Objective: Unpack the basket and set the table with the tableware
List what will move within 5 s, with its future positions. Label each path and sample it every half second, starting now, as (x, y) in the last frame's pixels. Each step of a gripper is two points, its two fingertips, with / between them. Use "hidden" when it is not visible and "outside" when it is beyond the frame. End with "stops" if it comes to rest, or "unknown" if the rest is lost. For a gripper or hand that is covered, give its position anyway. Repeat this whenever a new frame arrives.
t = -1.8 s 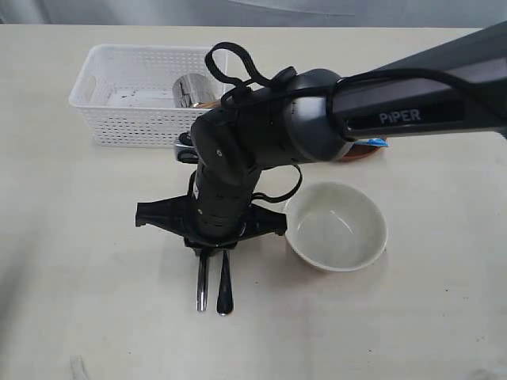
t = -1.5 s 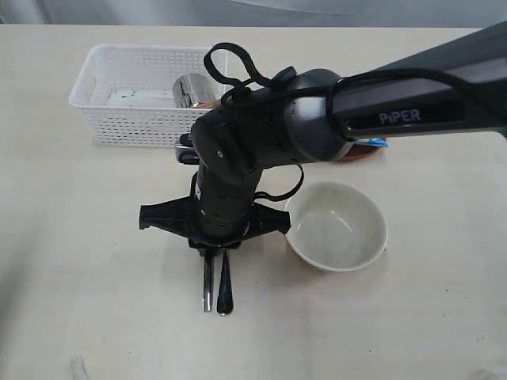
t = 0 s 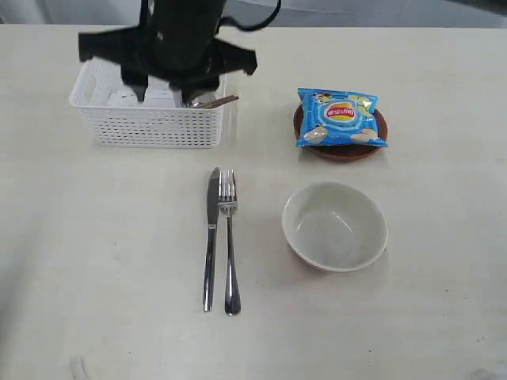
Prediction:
white plastic basket: (149, 97) (149, 97) (160, 101) (170, 106) (170, 106) (170, 106) (170, 106) (170, 106) (128, 111) (105, 113) (97, 113)
steel cup: (194, 93) (194, 93) (195, 96) (196, 99) (188, 87) (175, 48) (236, 41) (288, 70) (238, 93) (219, 106) (222, 110)
wooden chopstick: (189, 111) (189, 111) (204, 111) (219, 112) (219, 112) (219, 112) (219, 112) (219, 112) (174, 120) (150, 123) (142, 123)
wooden chopstick: (186, 110) (186, 110) (200, 111) (215, 112) (215, 112) (215, 112) (215, 112) (215, 112) (170, 120) (146, 123) (138, 123)
robot's right gripper: (139, 97)/(184, 99) (153, 72)/(207, 71) (161, 97)/(208, 88) (170, 115)/(215, 104) (157, 86)/(200, 76) (132, 34)/(181, 27) (231, 27)/(282, 16) (265, 57)/(312, 55) (210, 93)/(255, 96) (178, 86)/(225, 88) (214, 101)/(259, 95)

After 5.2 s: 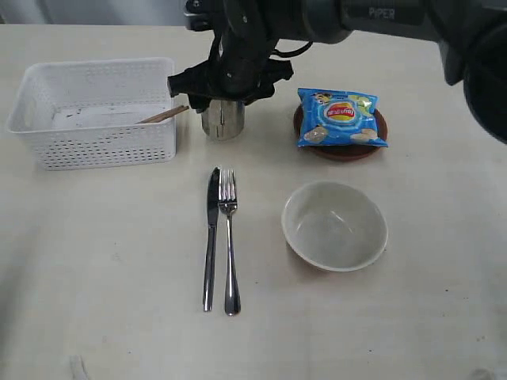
steel cup: (223, 112) (223, 120) (238, 125) (242, 125) stops
wooden chopstick: (139, 123) (139, 123) (139, 123) (139, 123) (139, 123) (139, 123) (139, 123) hidden (139, 123) (139, 123) (111, 116)
wooden chopstick: (135, 123) (135, 123) (135, 123) (135, 123) (135, 123) (135, 123) (135, 123) hidden (135, 123) (135, 123) (116, 116)
robot's right gripper: (200, 106)/(244, 99) (200, 120)/(243, 113) (213, 123)/(257, 115) (217, 122)/(262, 113) (216, 120)/(260, 111) (207, 121)/(267, 109) (194, 66)/(260, 51) (170, 85)/(187, 69) (182, 132)/(182, 89) (181, 126)/(178, 89) (183, 109)/(183, 106)

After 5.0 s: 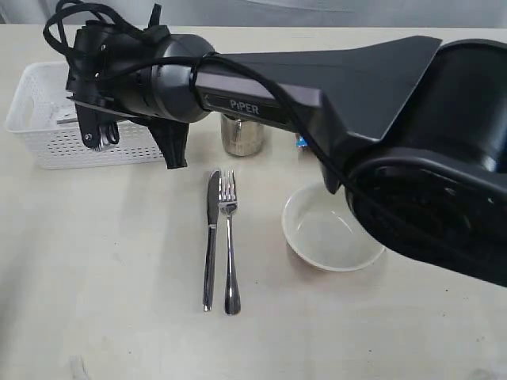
wooden chopstick: (111, 116) (103, 101) (128, 60) (231, 29) (411, 103) (440, 176) (440, 205) stops
wooden chopstick: (116, 116) (111, 113) (111, 113) (111, 113) (111, 113) (111, 113) (111, 113) (111, 113) (111, 113) (111, 112) (109, 107)
robot's right gripper: (183, 109)/(183, 106) (189, 88)/(189, 85) (207, 53)/(207, 50) (329, 55)/(330, 51) outside (487, 239)/(491, 239) (439, 279)/(471, 276) (383, 137)/(420, 131) (176, 79)/(211, 65) (103, 106)/(135, 88) (105, 121)/(134, 103)

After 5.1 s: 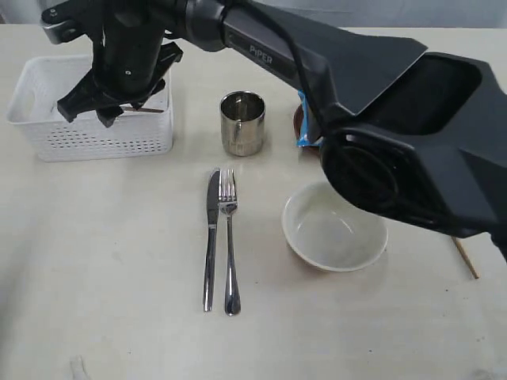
steel fork: (230, 242) (230, 242) (230, 242) (232, 242) (236, 242) (241, 243) (246, 245) stops
white plastic basket: (92, 107) (105, 105) (128, 120) (129, 149) (133, 166) (139, 172) (145, 178) (140, 179) (123, 175) stops
wooden chopstick: (109, 107) (119, 99) (133, 106) (136, 137) (141, 156) (147, 164) (153, 172) (150, 168) (193, 133) (359, 84) (493, 173)
dark wooden spoon: hidden hidden hidden hidden hidden hidden (143, 194) (139, 195) (129, 198) stops
robot's right gripper: (105, 122)/(134, 104) (110, 130)/(136, 115) (108, 146)/(111, 144) (67, 180)/(70, 178) (134, 223)/(137, 220) (95, 196)/(130, 172) (130, 187)/(163, 170) (150, 194)/(156, 191) (147, 139)/(150, 137) (359, 99)/(364, 98) (486, 195)/(490, 195)

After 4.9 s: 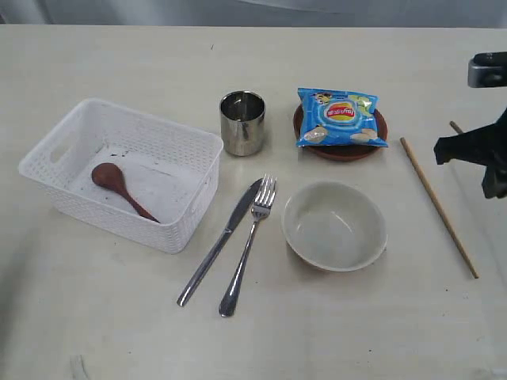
wooden chopstick: (497, 169) (466, 193) (459, 186) (457, 194) (460, 204) (461, 207) (461, 207) hidden hidden hidden hidden
dark wooden spoon: (129, 198) (129, 198) (129, 198) (129, 198) (129, 198) (129, 198) (129, 198) (129, 198) (129, 198) (126, 197) (125, 168)
robot's right gripper: (488, 191)/(493, 191) (460, 208)/(464, 207) (454, 194)/(458, 194) (450, 206)/(453, 206) (440, 211)/(462, 207) (431, 199)/(460, 195) (224, 104)/(256, 98) (92, 171)/(122, 160) (113, 200)/(140, 187) (117, 200)/(126, 195) (121, 169)/(129, 163)

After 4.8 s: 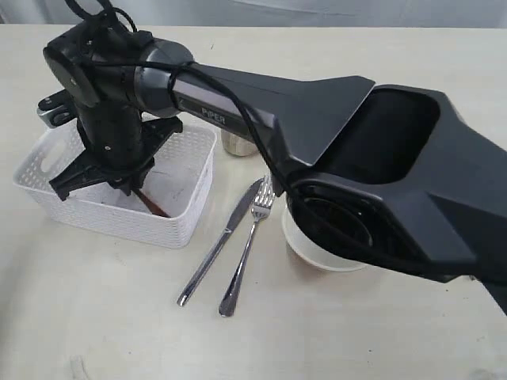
white plastic basket: (116, 175) (116, 175) (116, 175) (116, 175) (116, 175) (116, 175) (116, 175) (116, 175) (116, 175) (90, 165) (65, 145)
dark wooden spoon: (129, 185) (118, 141) (224, 129) (333, 185) (390, 240) (373, 243) (370, 243) (370, 241) stops
robot's right gripper: (125, 188)/(133, 182) (102, 134)/(112, 129) (169, 84)/(180, 78) (338, 188)/(346, 179) (351, 224)/(358, 215) (351, 239)/(357, 229) (359, 250)/(375, 220) (315, 179)/(340, 151) (180, 159)/(220, 149) (173, 192)/(206, 186) (134, 115)/(136, 115)

